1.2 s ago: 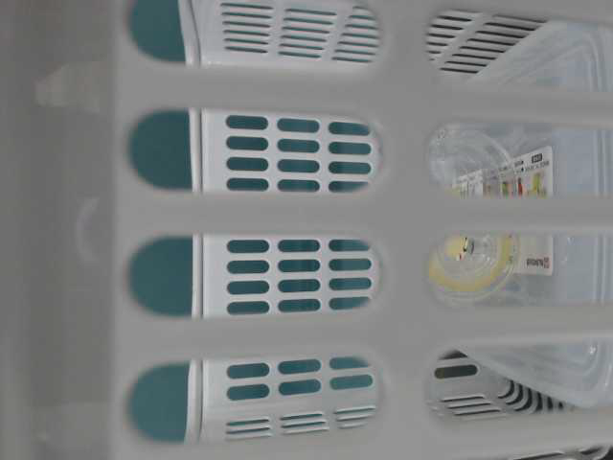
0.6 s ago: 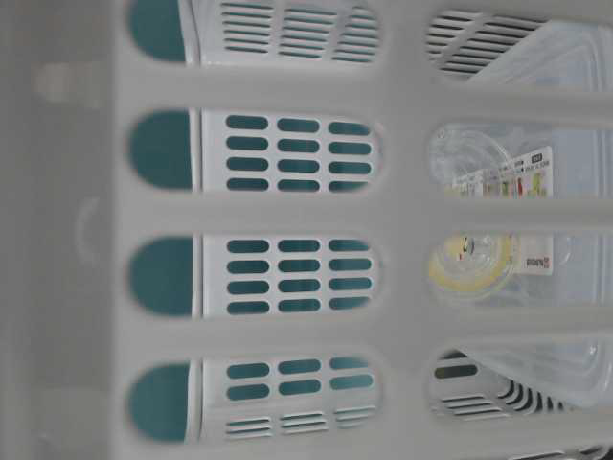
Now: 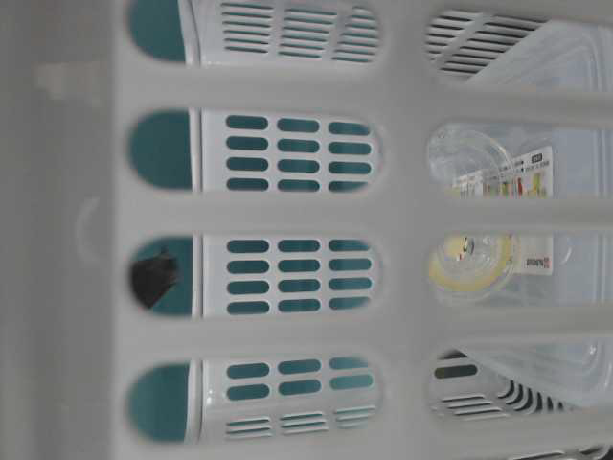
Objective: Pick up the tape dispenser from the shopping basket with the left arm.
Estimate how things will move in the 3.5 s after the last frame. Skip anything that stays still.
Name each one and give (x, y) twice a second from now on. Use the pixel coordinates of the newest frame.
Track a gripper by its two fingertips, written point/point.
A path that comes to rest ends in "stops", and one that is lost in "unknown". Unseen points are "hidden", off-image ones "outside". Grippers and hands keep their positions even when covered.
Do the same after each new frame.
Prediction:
clear tape dispenser with yellow tape: (471, 215) (471, 215) (471, 215) (412, 216) hidden hidden (105, 189) (172, 188)
black robot gripper: (178, 278)/(172, 261) (325, 264)/(318, 251) (441, 254)/(429, 240) (425, 250)/(413, 236) outside outside (104, 216)/(97, 207) (170, 216)/(161, 206)

